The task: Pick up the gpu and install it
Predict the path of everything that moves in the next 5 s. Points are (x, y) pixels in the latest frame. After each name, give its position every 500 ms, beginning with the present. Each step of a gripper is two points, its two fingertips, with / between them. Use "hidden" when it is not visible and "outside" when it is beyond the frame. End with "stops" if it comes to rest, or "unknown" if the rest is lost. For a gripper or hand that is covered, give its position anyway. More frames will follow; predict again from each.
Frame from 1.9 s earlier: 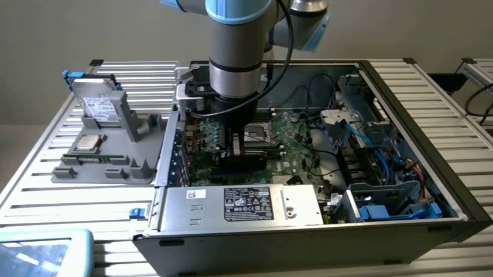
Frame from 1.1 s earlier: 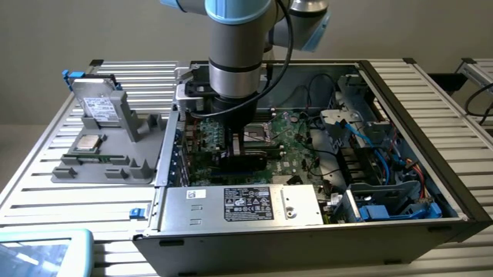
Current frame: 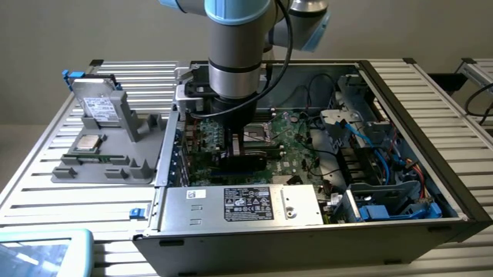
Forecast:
gripper: (230, 160)/(231, 166) (230, 160)/(231, 167) (230, 160)/(230, 167) (230, 160)/(230, 167) (229, 160)/(230, 167) (229, 160)/(230, 167) (229, 160)/(230, 167) (229, 160)/(230, 167) (228, 155)/(230, 171) (229, 150)/(231, 167) (229, 143)/(231, 160)

